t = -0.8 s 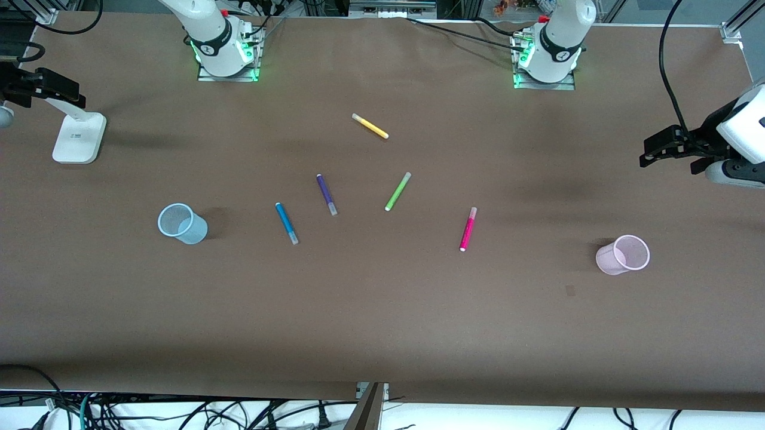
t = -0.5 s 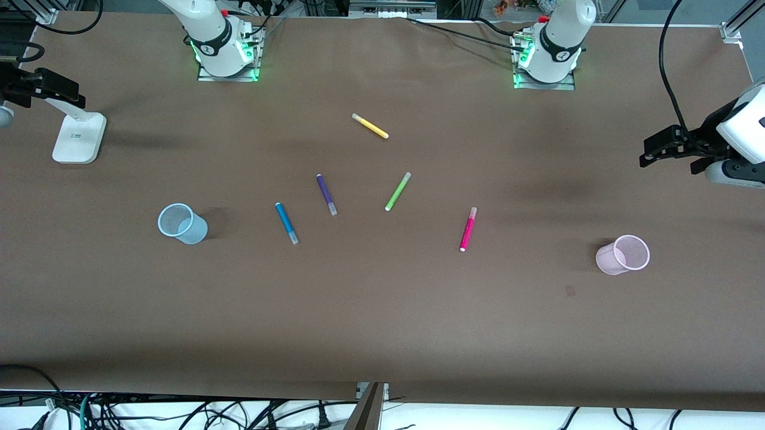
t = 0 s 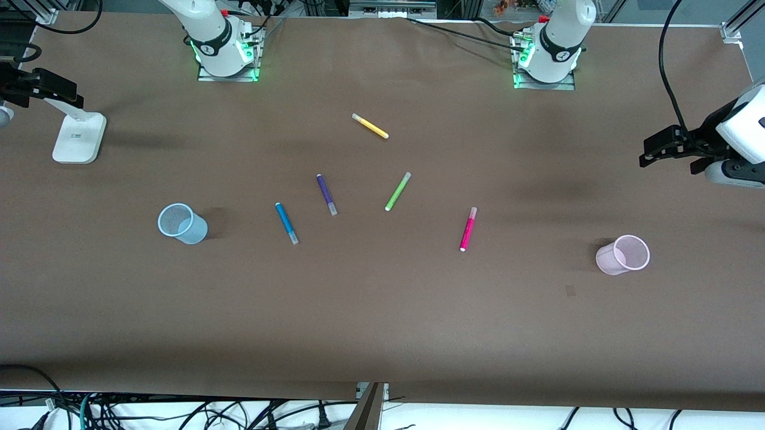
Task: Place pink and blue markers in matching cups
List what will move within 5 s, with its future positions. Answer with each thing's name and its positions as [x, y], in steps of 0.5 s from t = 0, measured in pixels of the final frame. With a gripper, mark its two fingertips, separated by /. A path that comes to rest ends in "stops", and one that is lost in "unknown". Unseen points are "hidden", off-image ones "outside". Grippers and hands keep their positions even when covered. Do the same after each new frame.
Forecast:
pink marker: [467, 229] [467, 229] [467, 229] [467, 229] [467, 229] [467, 229] [467, 229] [520, 224] [570, 219] hidden hidden
robot's left gripper: [642, 162]/[688, 169] [630, 166]/[676, 174] [552, 202]/[591, 214] [485, 222]/[517, 233] [463, 221]/[494, 229] [459, 217]/[488, 224] [464, 214]/[474, 216] [489, 209]/[495, 210] [595, 190]/[602, 194] [680, 198]/[686, 203] [676, 224]/[681, 230]
robot's right gripper: [29, 103]/[79, 104] [51, 122]/[98, 122] [106, 160]/[148, 157] [185, 201]/[223, 191] [242, 229]/[274, 216] [265, 243]/[295, 230] [272, 247]/[301, 234] [281, 243]/[297, 236] [288, 242]/[293, 240] [256, 250]/[261, 246] [207, 242]/[210, 236]

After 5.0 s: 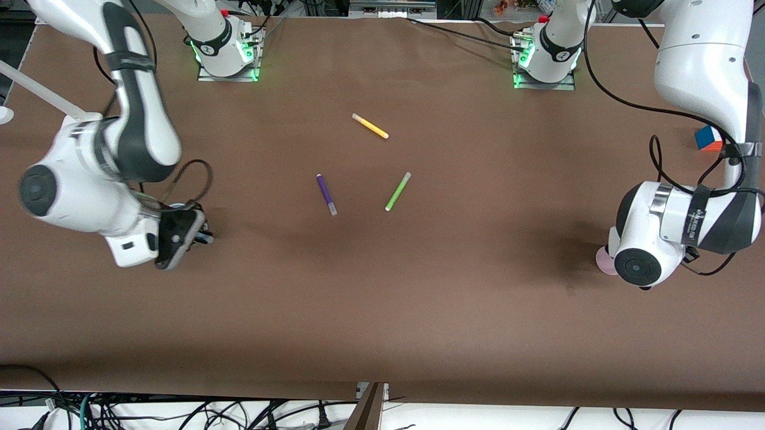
robot's left gripper: [674, 226]/[680, 231] [658, 235]/[670, 246] [610, 226]/[646, 249] [582, 200]/[627, 211] [589, 169]/[635, 177] [595, 162]/[641, 169] [606, 171]/[653, 176] [605, 164]/[651, 170] stops
robot's right gripper: [204, 241]/[207, 235] [187, 226]/[188, 220] [188, 222]/[188, 215] [190, 217]/[190, 210] [182, 233]/[183, 211] [154, 239]/[161, 203] [111, 219]/[133, 193] [97, 171]/[139, 163] [84, 135]/[130, 132] [61, 119]/[109, 119] [63, 120]/[112, 120]

